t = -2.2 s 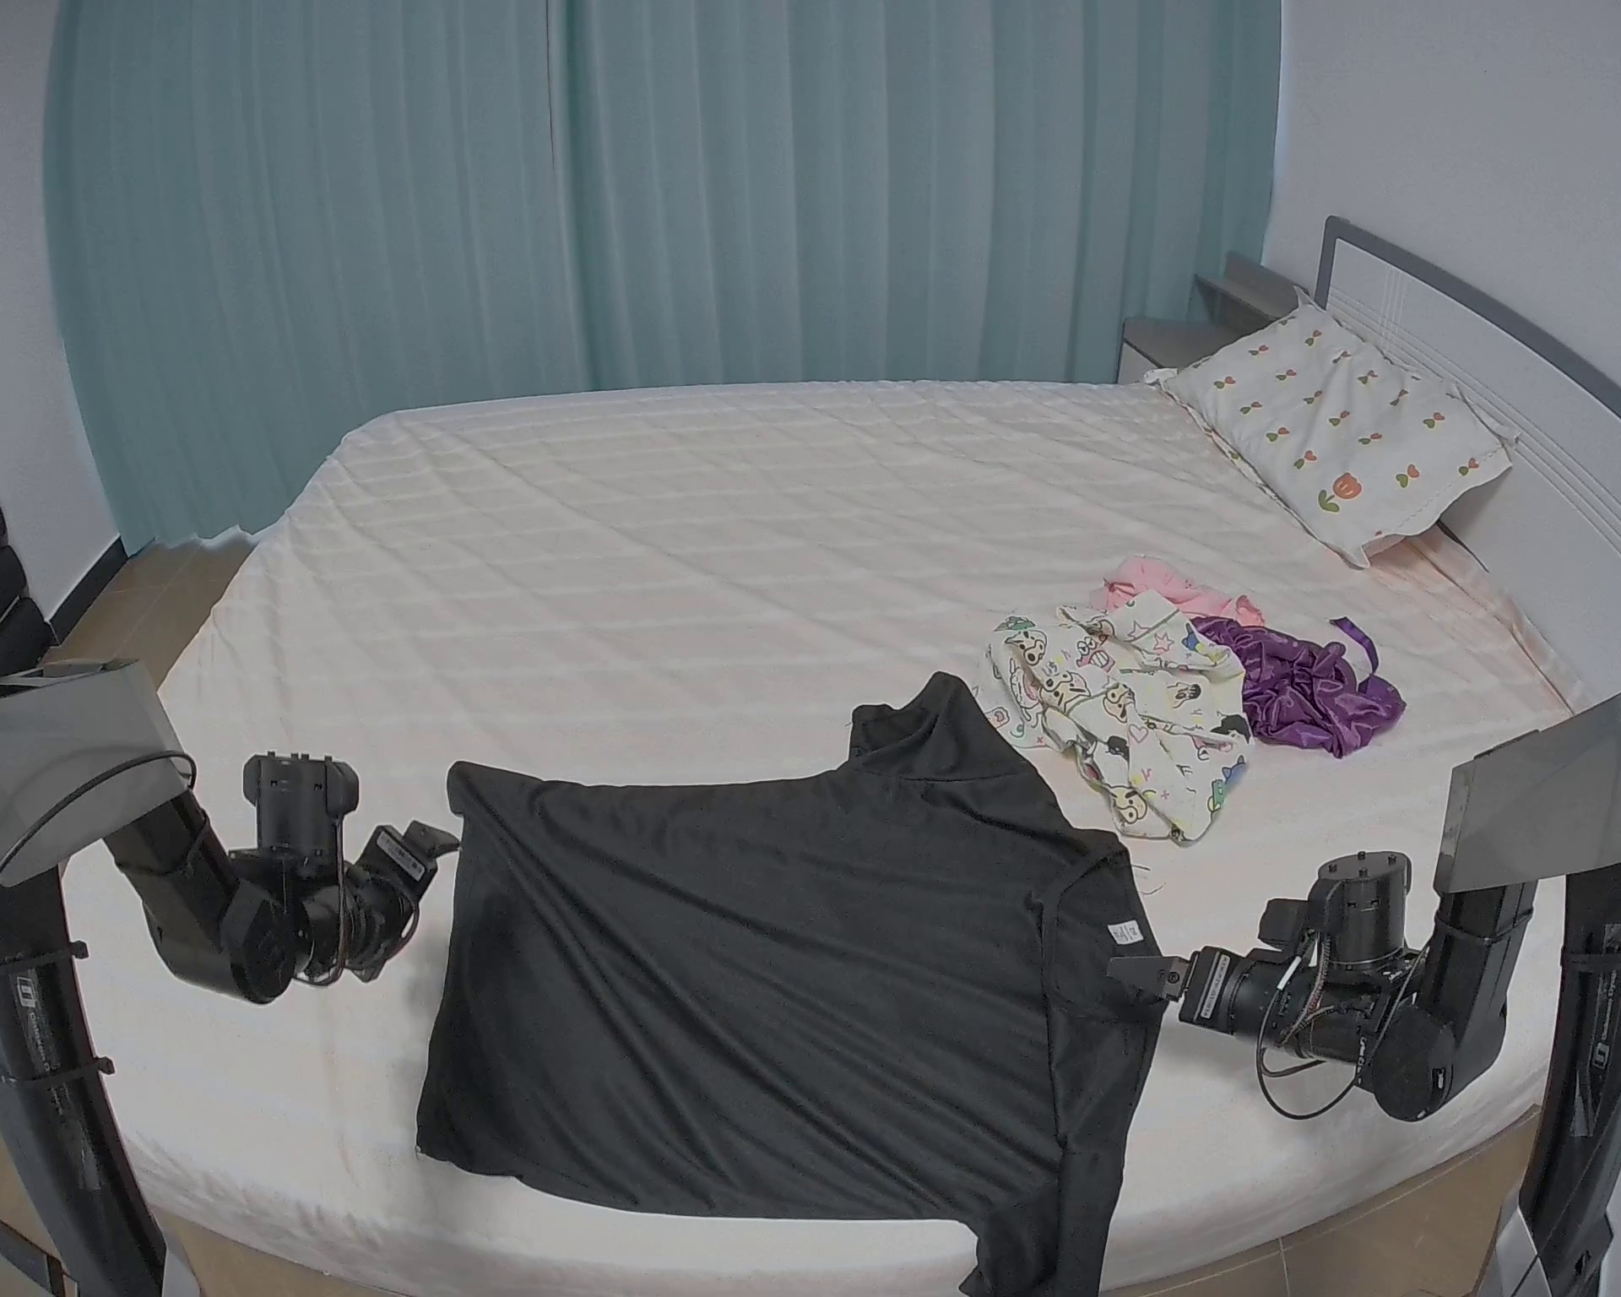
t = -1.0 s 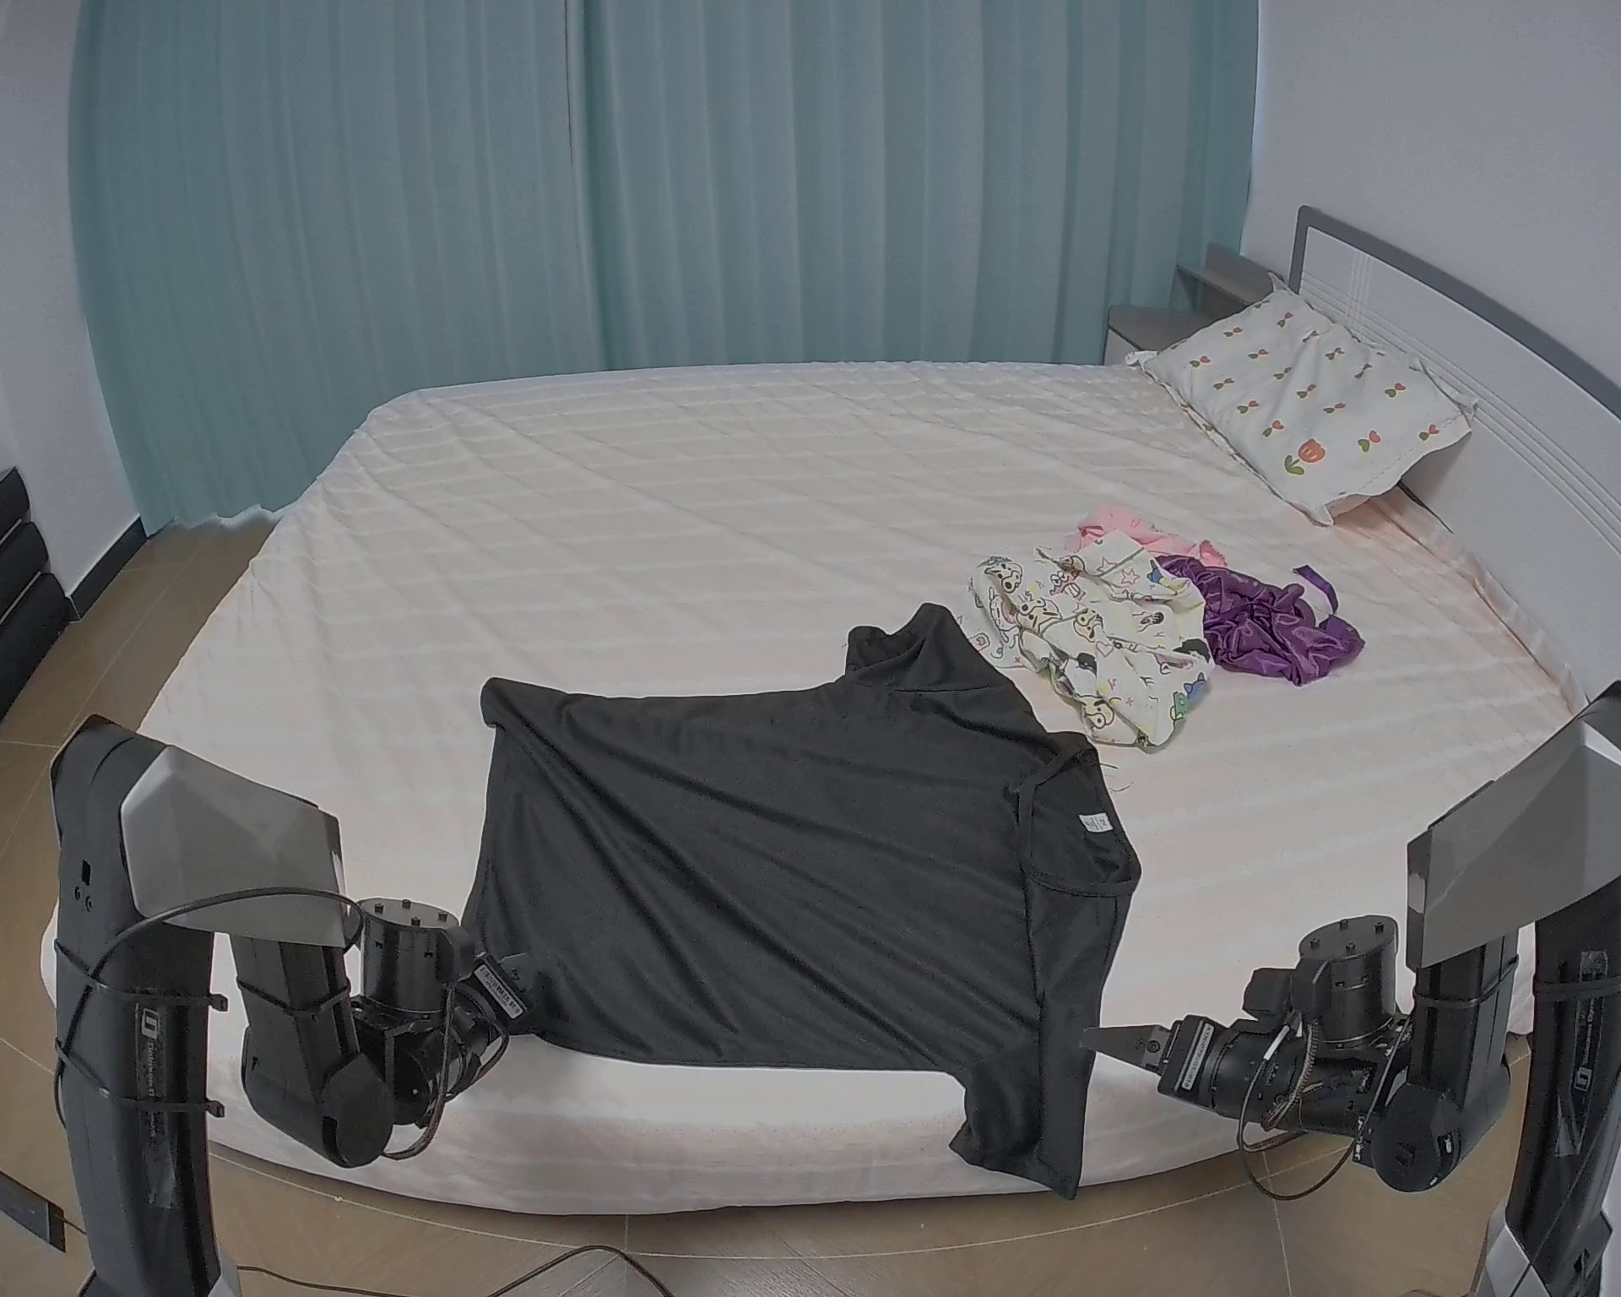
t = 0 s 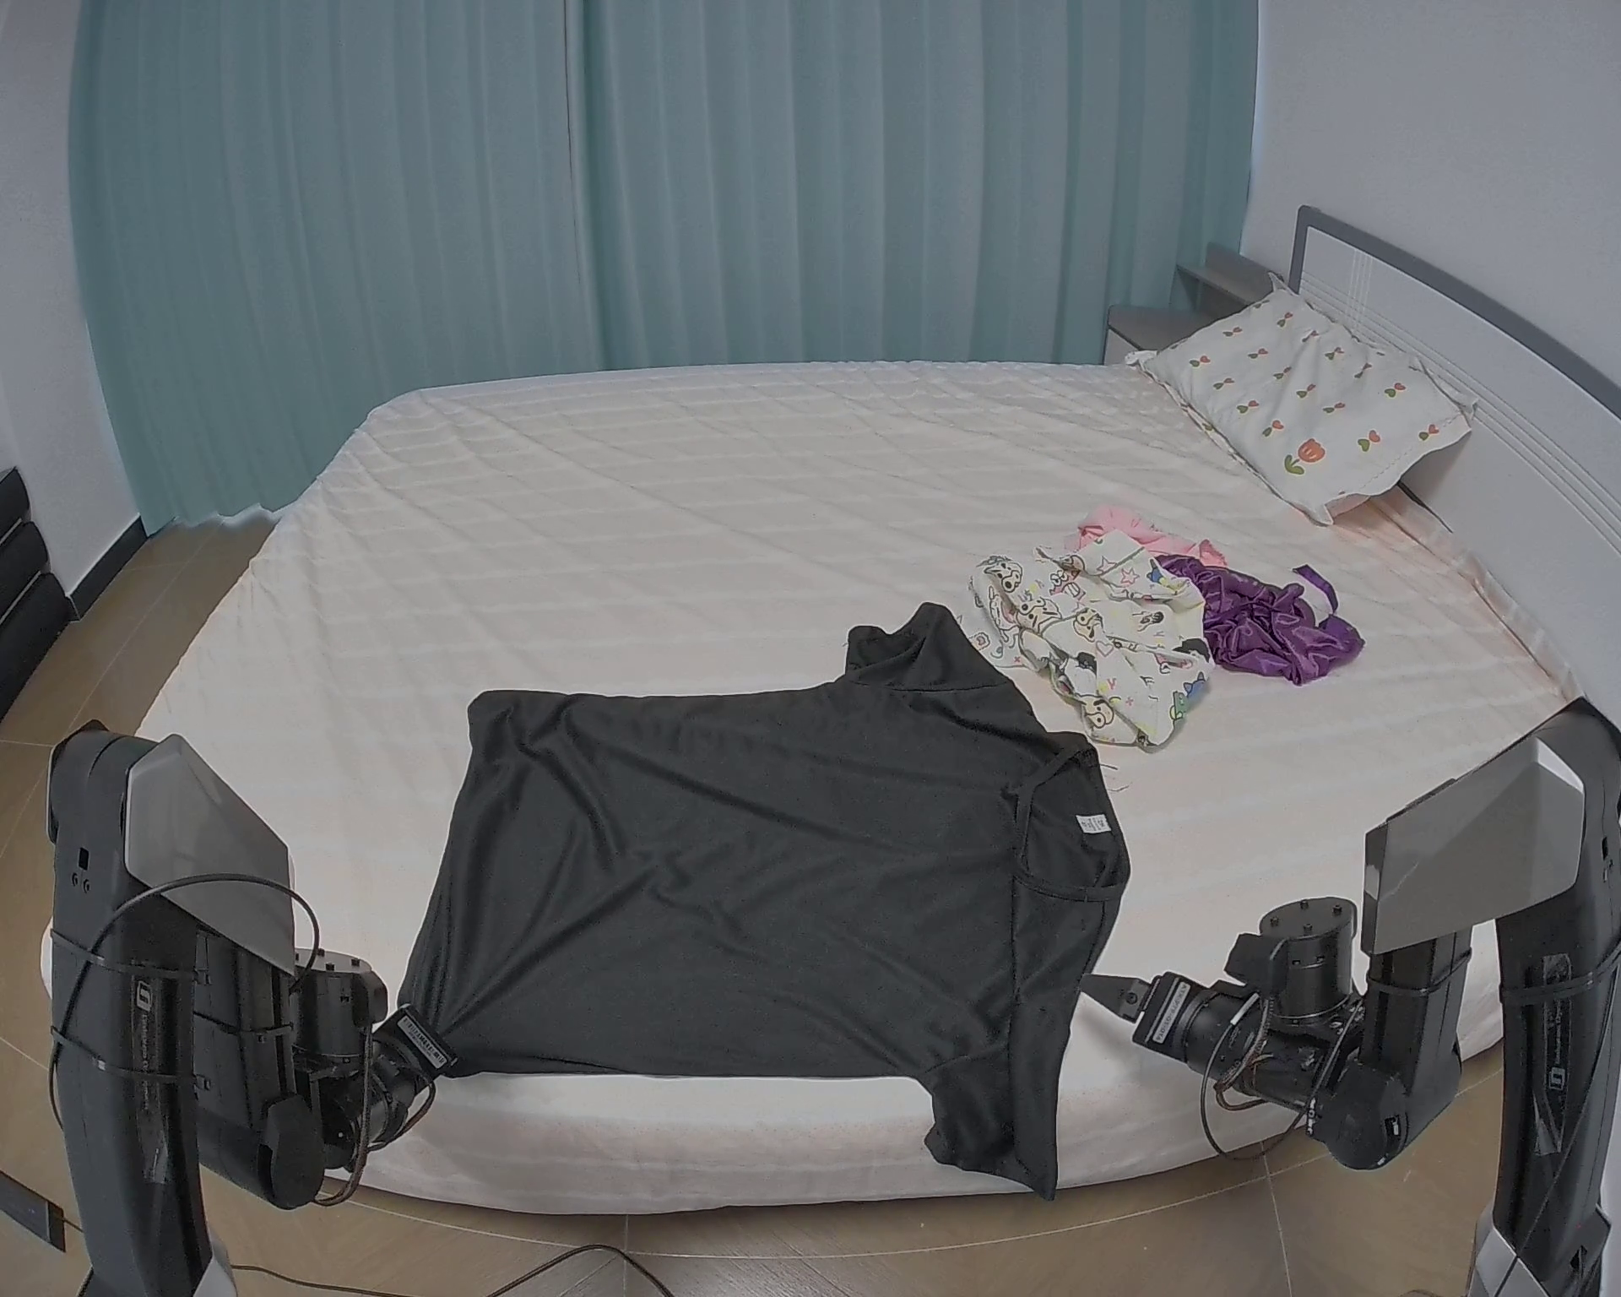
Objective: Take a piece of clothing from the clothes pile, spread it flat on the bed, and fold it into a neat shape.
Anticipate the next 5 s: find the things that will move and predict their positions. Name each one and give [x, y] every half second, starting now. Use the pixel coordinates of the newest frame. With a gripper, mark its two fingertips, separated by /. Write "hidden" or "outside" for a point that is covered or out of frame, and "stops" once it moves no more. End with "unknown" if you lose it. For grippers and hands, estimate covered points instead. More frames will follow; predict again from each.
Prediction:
black T-shirt: [780, 889] [780, 889] [782, 890] [790, 892] [790, 892] [790, 885] [788, 870] stops
robot's right gripper: [1088, 979]/[1166, 1015] [1005, 995]/[1106, 1011] [1029, 999]/[1134, 989] [1153, 987]/[1249, 986] [1142, 945]/[1225, 961] [1061, 943]/[1142, 965] [1108, 893]/[1112, 895] [1085, 827]/[1111, 837] [1097, 860]/[1172, 899] [1046, 1026]/[1135, 1049] [1033, 1030]/[1100, 1044]

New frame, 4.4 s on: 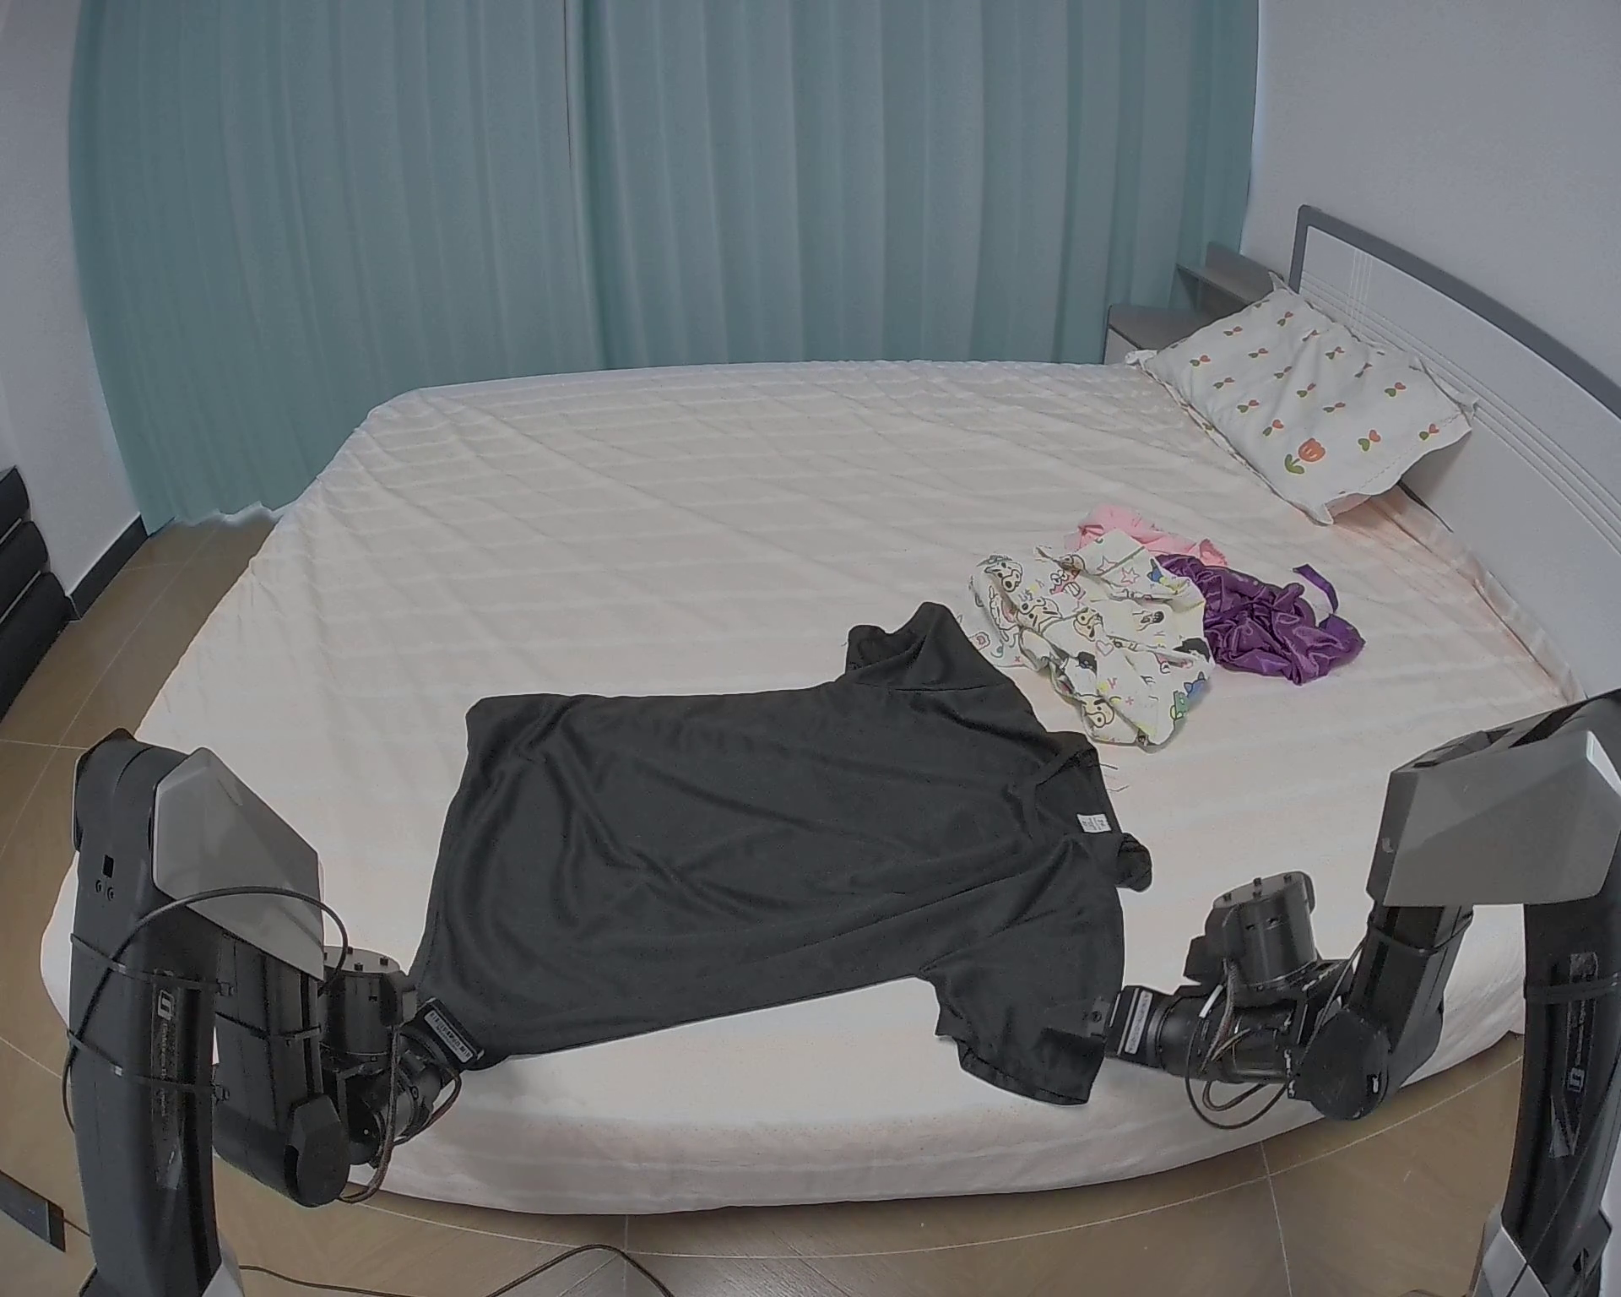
black T-shirt: [785, 856] [787, 859] [789, 867] [794, 892] [797, 908] [800, 925] [799, 938] [799, 937] [800, 914] [800, 900] [800, 896]
robot's left gripper: [444, 1039]/[448, 1035] [444, 1039]/[448, 1035] [444, 1039]/[448, 1036] [443, 1062]/[448, 1058] [428, 1097]/[432, 1094] [418, 1100]/[423, 1098] [405, 1121]/[411, 1119] [401, 1129]/[407, 1129] [406, 1066]/[413, 1065] [414, 1022]/[420, 1020] [393, 1052]/[400, 1051]
robot's right gripper: [1055, 1009]/[1141, 1036] [1021, 1034]/[1110, 1053] [1102, 1058]/[1107, 1059] [1158, 1104]/[1163, 1105] [1175, 1150]/[1180, 1150] [1181, 1167]/[1187, 1167] [1193, 1170]/[1199, 1170] [1195, 1130]/[1201, 1130] [1184, 1023]/[1190, 1024] [1172, 949]/[1178, 950] [1173, 960]/[1178, 960]

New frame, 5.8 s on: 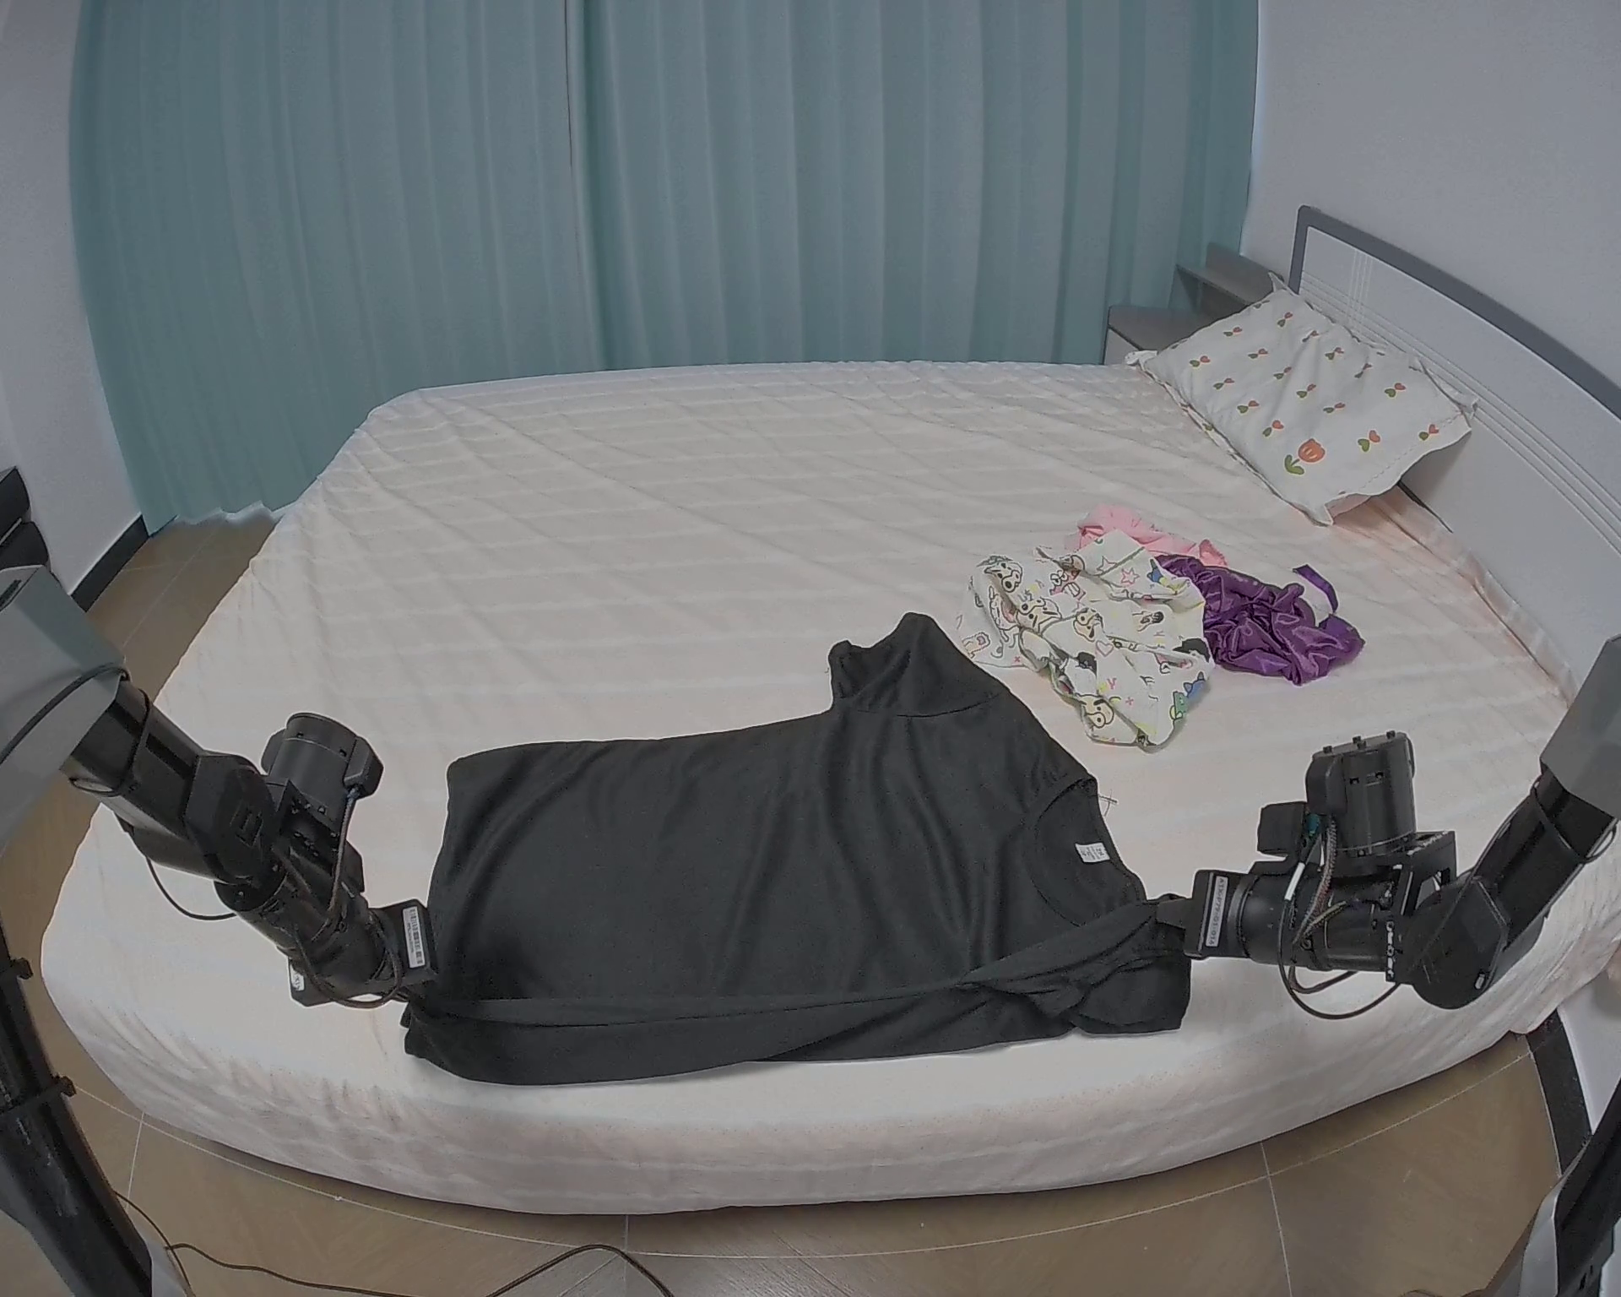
robot's left gripper: [409, 997]/[416, 995] [439, 928]/[445, 926] [430, 915]/[436, 912] [390, 960]/[396, 957] [356, 979]/[362, 977] [385, 947]/[391, 946] [417, 924]/[423, 922] [432, 924]/[437, 922] [401, 943]/[489, 894] [408, 968]/[479, 884] [448, 968]/[498, 869]
robot's right gripper: [1163, 909]/[1168, 909] [1130, 862]/[1135, 863] [1117, 849]/[1122, 851] [1135, 848]/[1140, 850] [1162, 885]/[1167, 886] [1157, 869]/[1163, 870] [1142, 863]/[1147, 864] [1108, 854]/[1113, 856] [1060, 835]/[1140, 880] [1066, 832]/[1138, 899] [1039, 819]/[1109, 886]

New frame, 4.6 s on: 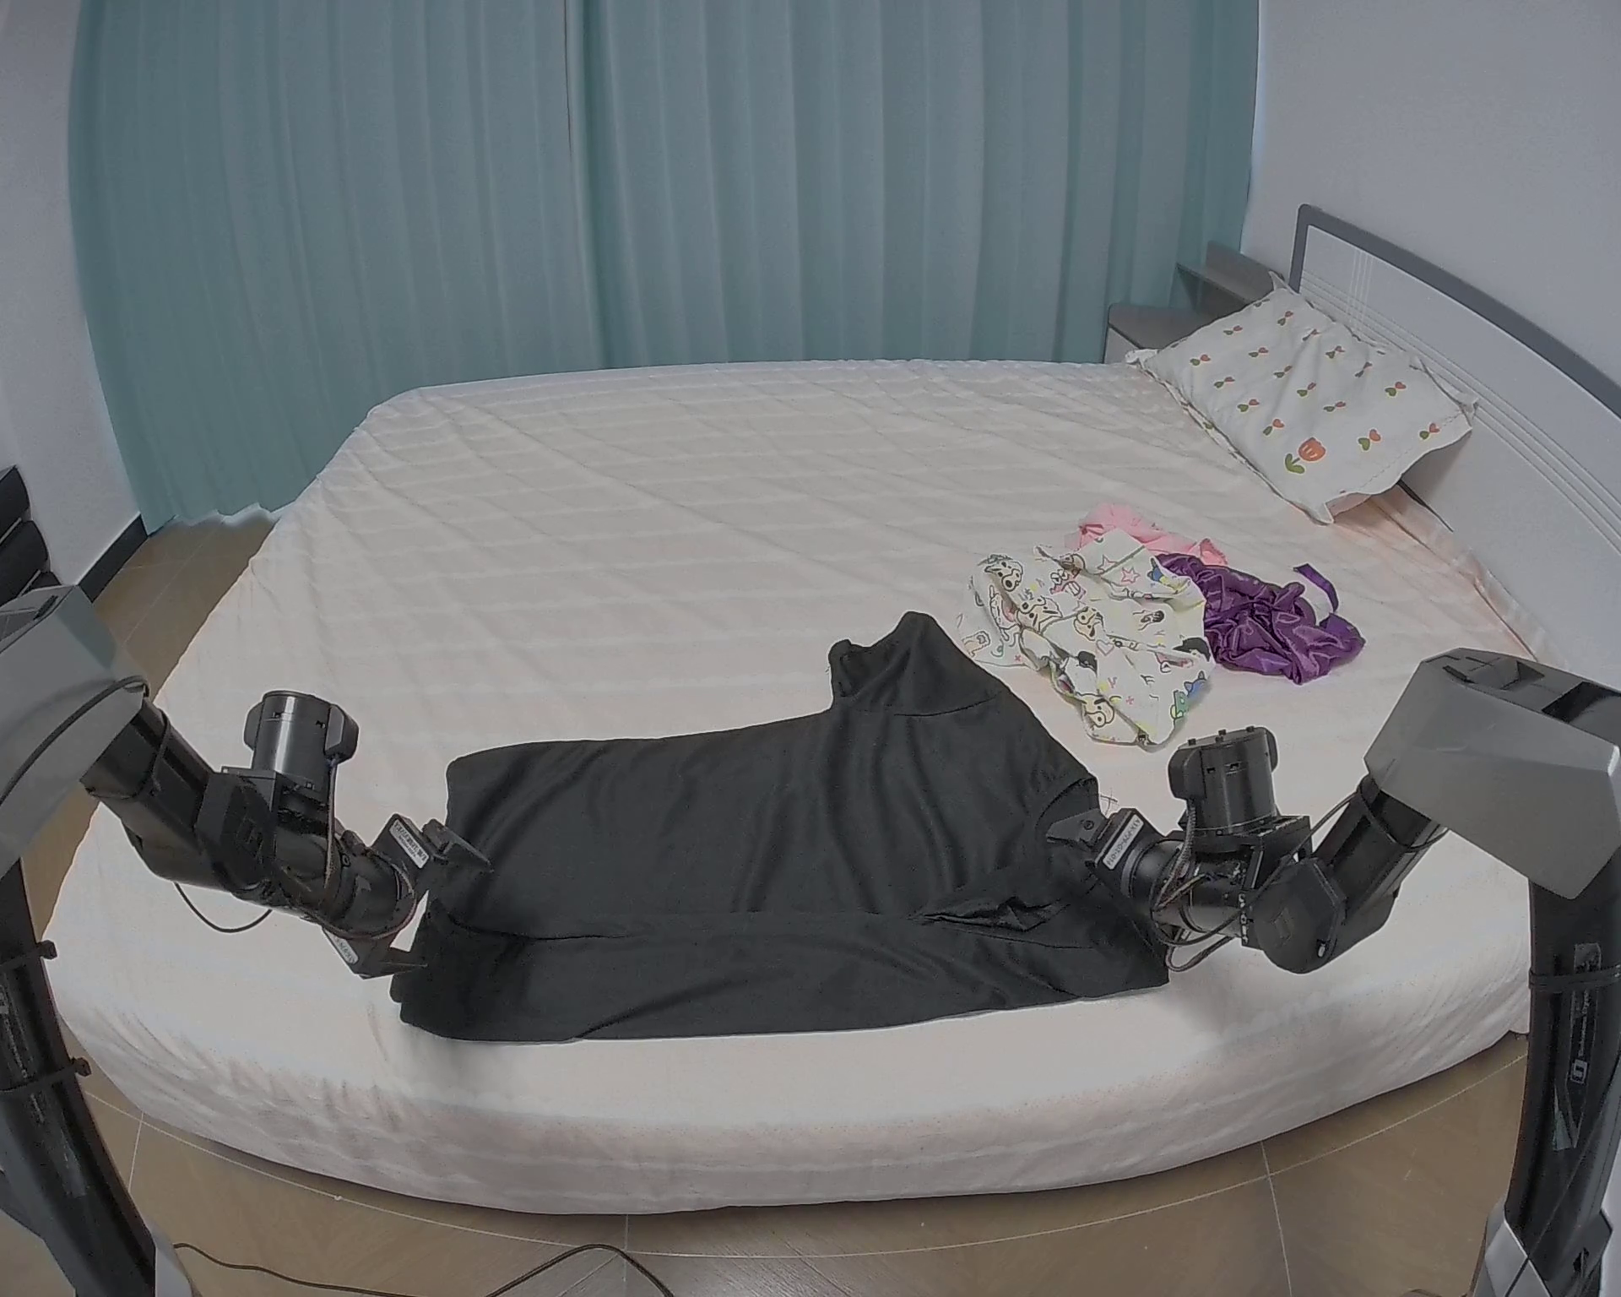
black T-shirt: [795, 871] [795, 871] [795, 871] [795, 871] [795, 871] [797, 873] [798, 874] [796, 891] [794, 933] [793, 977] [793, 980]
robot's left gripper: [420, 959]/[484, 869] [449, 976]/[498, 877] [451, 986]/[499, 887] [451, 987]/[499, 887] [451, 989]/[500, 890] [451, 990]/[500, 890] [451, 990]/[500, 891] [449, 989]/[497, 889] [441, 984]/[492, 887] [380, 1016]/[457, 960] [388, 1044]/[471, 1004]
robot's right gripper: [1058, 831]/[1129, 900] [1038, 821]/[1108, 886] [1078, 854]/[1082, 858] [1088, 854]/[1093, 858] [1099, 864]/[1104, 868] [1087, 912]/[1143, 944] [1061, 917]/[1156, 966] [1080, 882]/[1155, 945] [1093, 912]/[1160, 975] [1092, 931]/[1161, 991] [1086, 943]/[1155, 1001]

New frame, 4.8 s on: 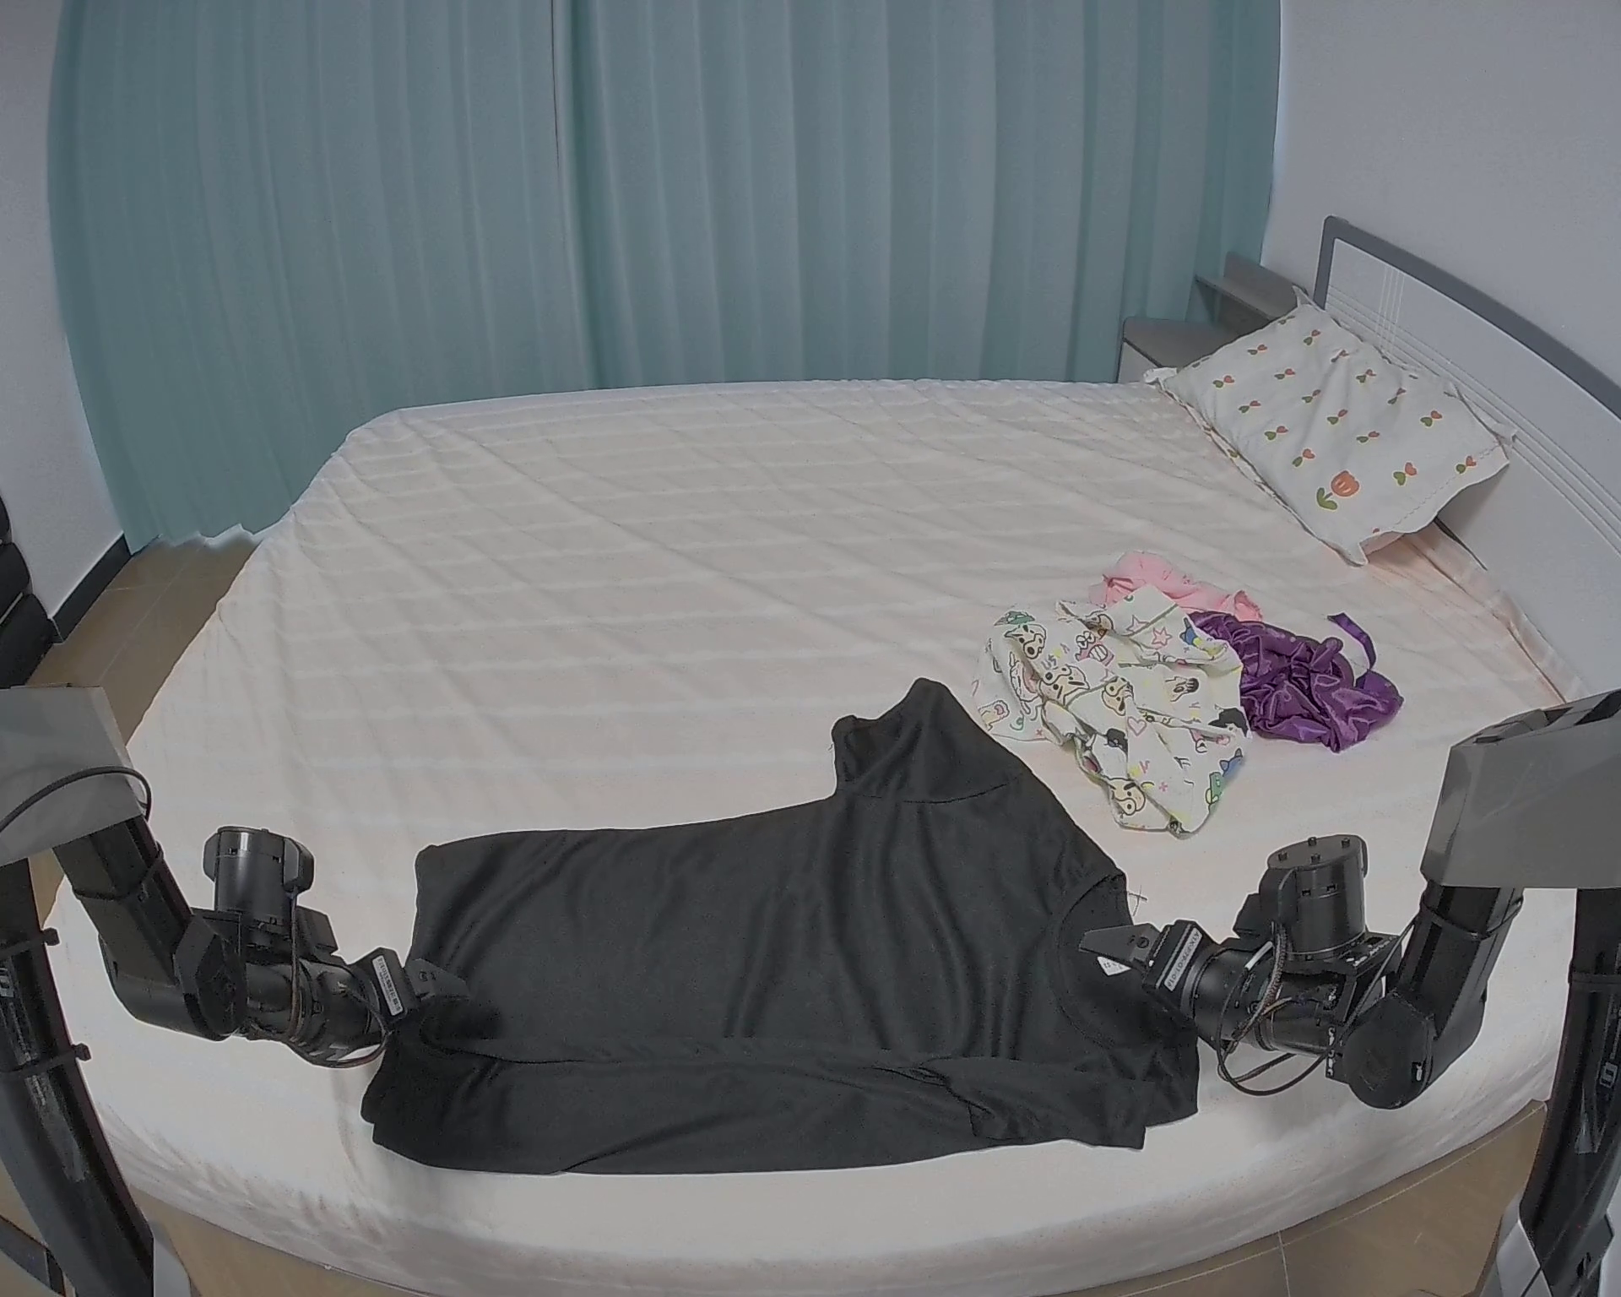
robot's left gripper: [380, 1036]/[462, 991] [419, 1026]/[430, 1019] [414, 1011]/[419, 1008] [414, 1013]/[419, 1010] [413, 1013]/[418, 1010] [414, 1011]/[419, 1008] [416, 1015]/[420, 1011] [410, 1015]/[414, 1011] stops
robot's right gripper: [1089, 939]/[1158, 998] [1076, 954]/[1152, 999] [1073, 980]/[1153, 1004] [1081, 1007]/[1155, 1026] [1127, 1018]/[1131, 1019] [1098, 1008]/[1171, 1028] [1113, 1031]/[1138, 1036] [1132, 1018]/[1136, 1019] [1148, 964]/[1152, 965] [1142, 958]/[1148, 961] [1115, 914]/[1183, 952]

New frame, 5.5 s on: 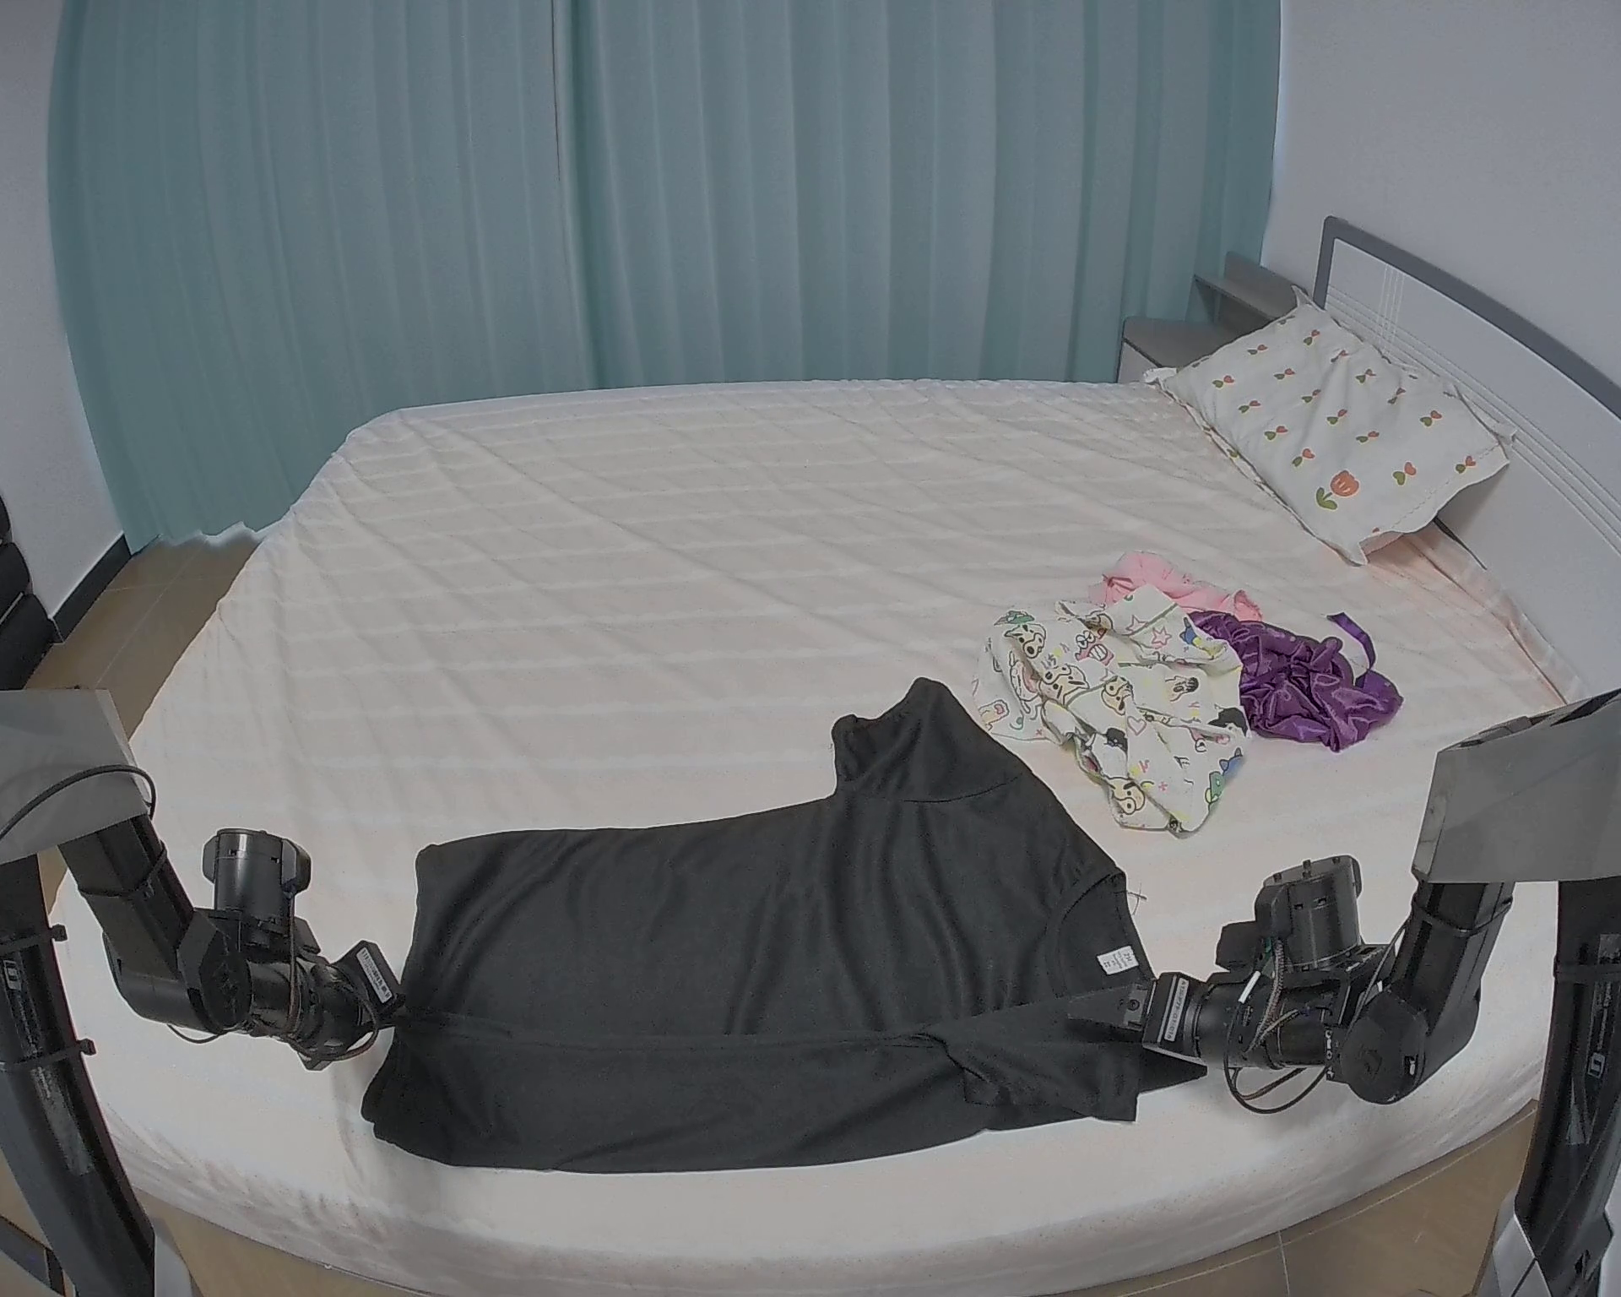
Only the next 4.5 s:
robot's left gripper: [398, 1016]/[402, 1013] [398, 1017]/[402, 1014] [398, 1018]/[402, 1015] [398, 1019]/[403, 1016] [398, 1019]/[403, 1016] [388, 1011]/[392, 1008] [356, 1039]/[429, 980] stops
robot's right gripper: [1076, 1004]/[1154, 1031] [1091, 988]/[1118, 998] [1118, 964]/[1122, 967] [1123, 942]/[1127, 944] [1093, 898]/[1160, 946] [1099, 933]/[1165, 979] [1089, 949]/[1156, 991] [1032, 1013]/[1115, 1049] [1023, 1044]/[1114, 1076] [1036, 1051]/[1130, 1082]

